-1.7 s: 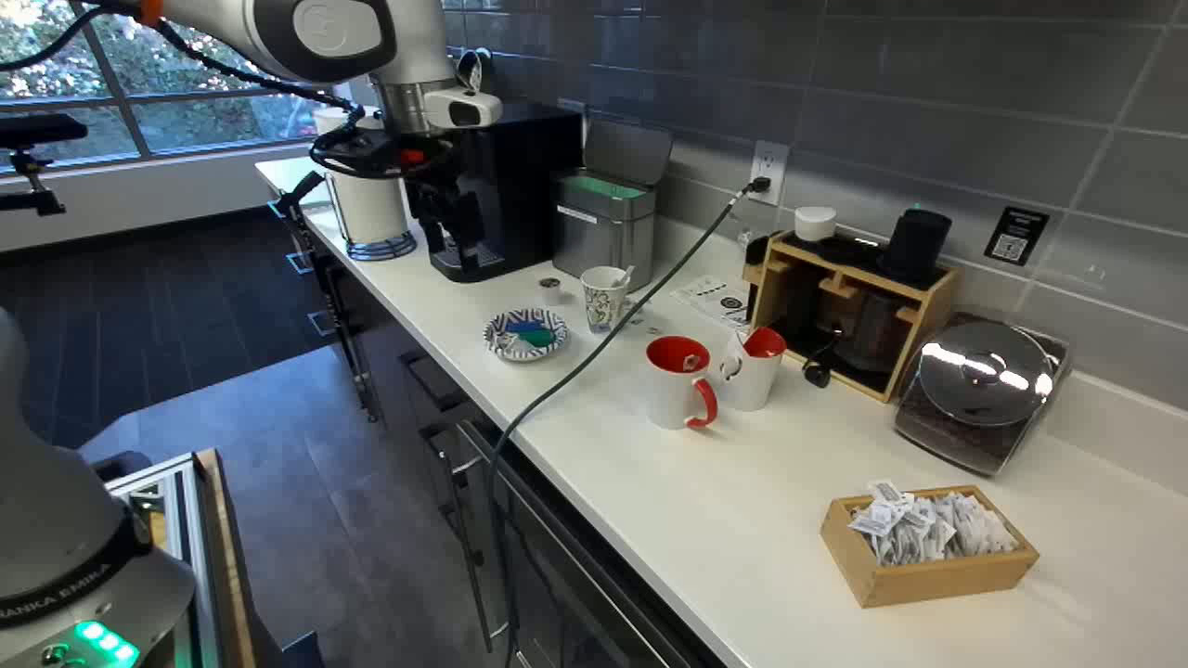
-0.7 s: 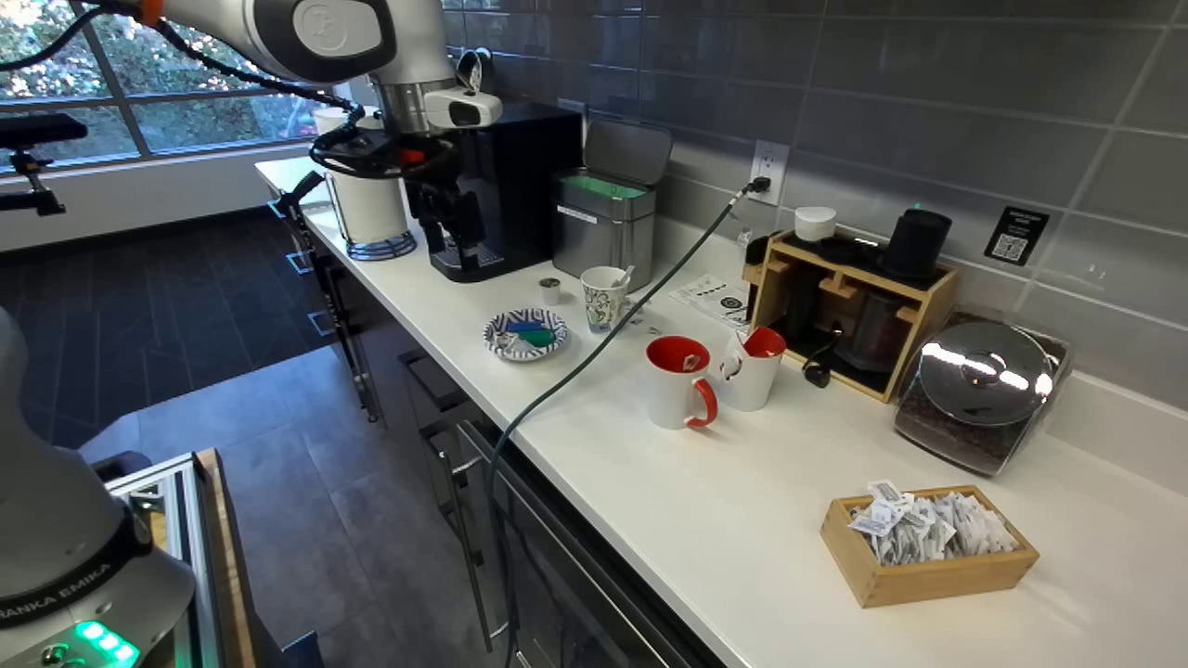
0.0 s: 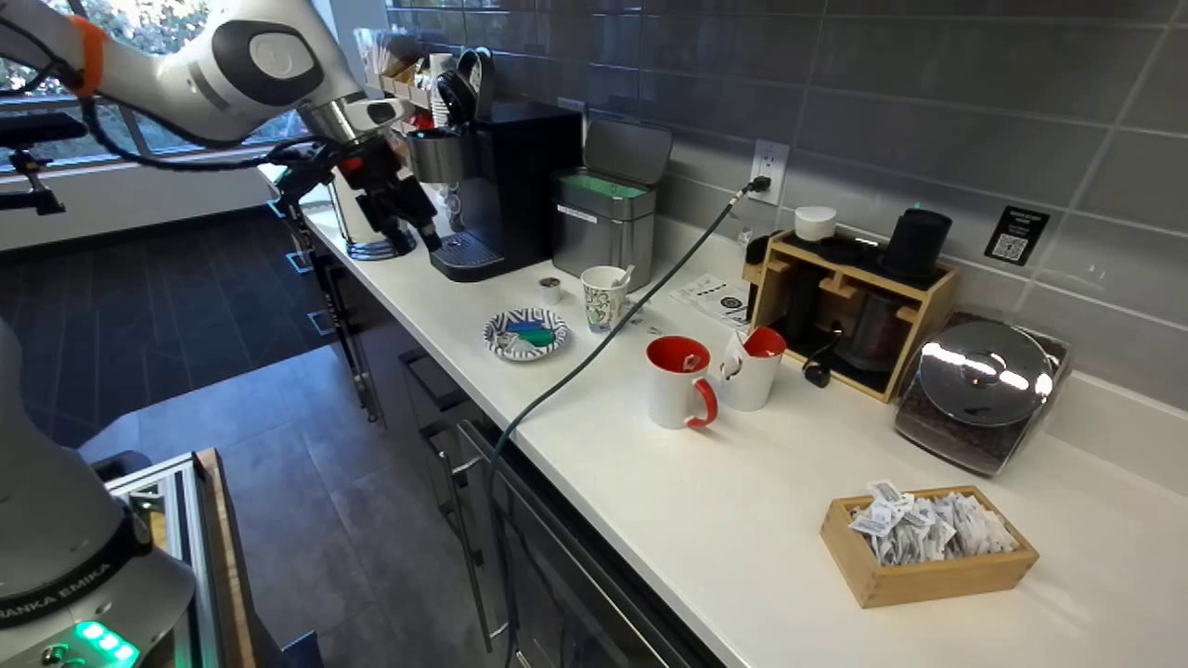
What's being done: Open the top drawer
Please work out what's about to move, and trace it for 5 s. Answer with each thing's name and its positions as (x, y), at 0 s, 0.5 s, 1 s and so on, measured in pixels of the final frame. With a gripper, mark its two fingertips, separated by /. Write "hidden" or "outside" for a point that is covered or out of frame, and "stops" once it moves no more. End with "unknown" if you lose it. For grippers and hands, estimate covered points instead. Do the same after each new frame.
gripper: (440, 249)/(411, 253) (432, 248)/(406, 276) (447, 259)/(419, 295) (458, 258)/(427, 296) (487, 300)/(454, 341) (488, 301)/(455, 343) (465, 306)/(428, 344) (430, 326)/(388, 360) (423, 325)/(381, 357) (388, 337)/(353, 369) (348, 372)/(314, 402)

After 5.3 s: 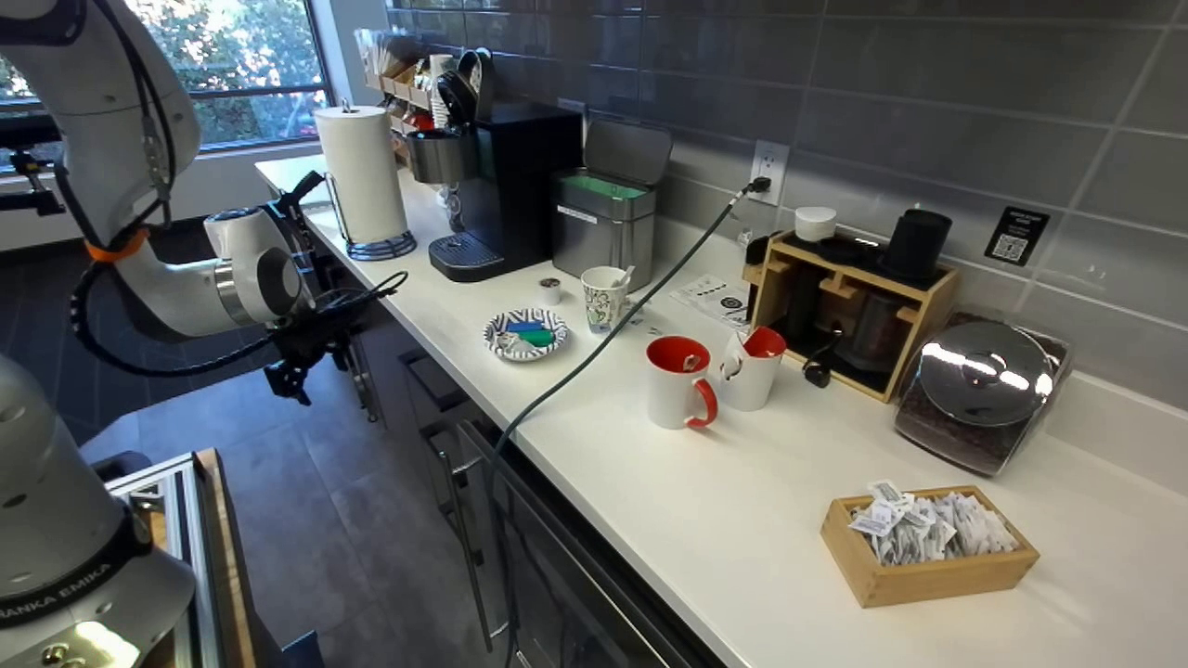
gripper: (341, 370)/(308, 402) (360, 356)/(323, 387) (341, 366)/(301, 398) (339, 367)/(299, 401) (365, 368)/(334, 405) (385, 374)/(356, 410) (383, 373)/(354, 409) (393, 368)/(366, 405) (418, 367)/(394, 406) (396, 378)/(369, 415) (403, 383)/(375, 416)

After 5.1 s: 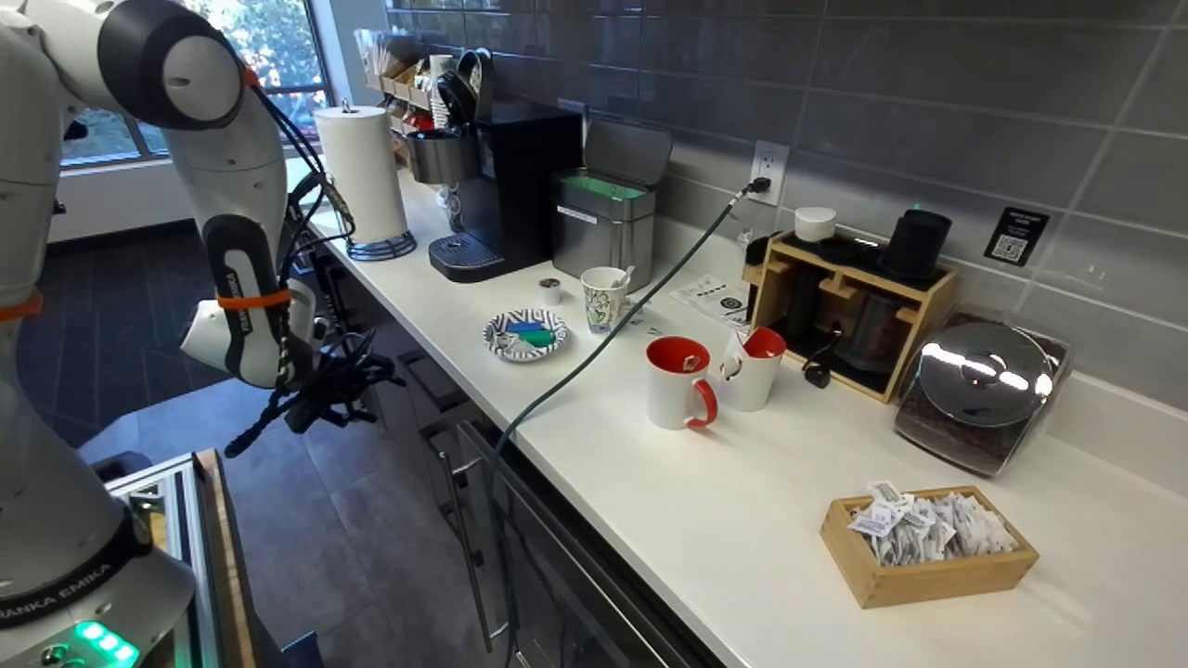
dark-fronted drawer with white interior: (433, 384) (433, 384) (433, 384) (433, 384) (433, 384) (409, 392) (398, 396) stops
gripper: (402, 383)/(375, 416) (405, 373)/(380, 405) (425, 360)/(401, 394) (429, 379)/(402, 411) (424, 387)/(393, 418) (368, 411)/(330, 443) (327, 414)/(285, 447) (324, 374)/(287, 406) (322, 344)/(288, 376) (329, 331)/(295, 363) (301, 300)/(258, 323)

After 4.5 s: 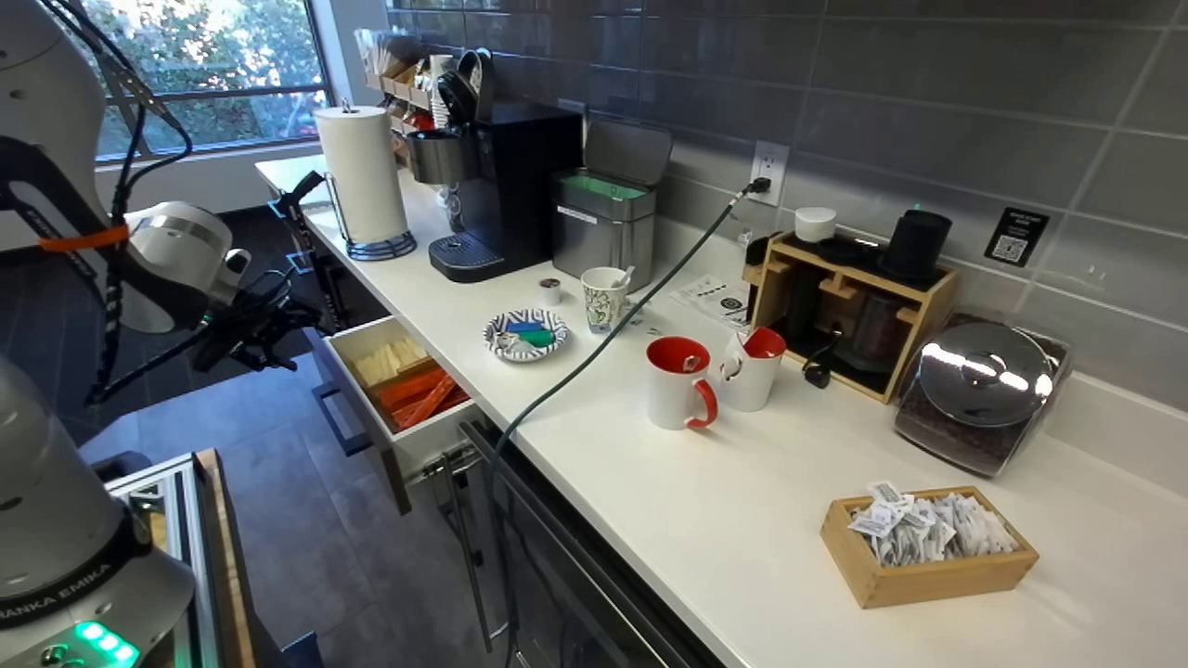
gripper: (331, 332)/(297, 364) (302, 303)/(260, 327) (305, 301)/(261, 320) (309, 303)/(262, 305) (338, 326)/(299, 315) (346, 336)/(322, 317) (348, 338)/(330, 318) (352, 376)/(343, 352) (341, 376)/(337, 350) (354, 347)/(348, 325) (364, 350)/(358, 329)

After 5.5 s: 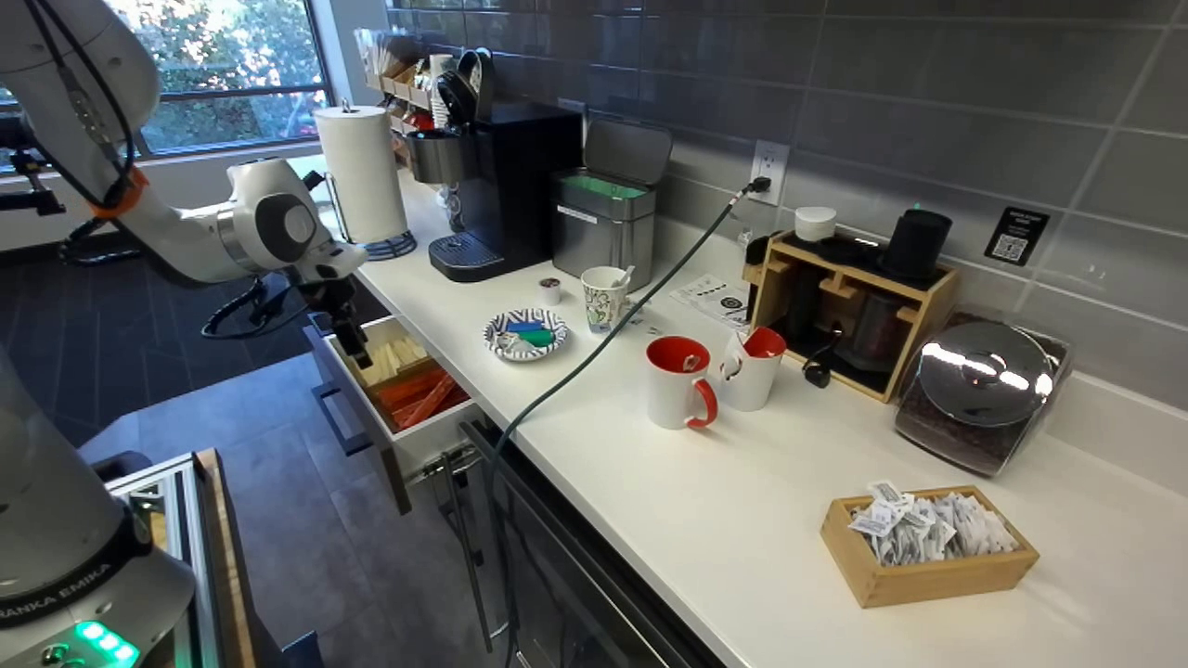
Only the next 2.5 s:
dark-fronted drawer with white interior: (393, 399) (393, 399) (389, 402) (377, 408) (363, 416) (353, 421)
gripper: (369, 365)/(363, 344) (372, 386)/(363, 365) (365, 406)/(358, 383) (323, 430)/(321, 404) (286, 444)/(289, 418) (311, 399)/(313, 372)

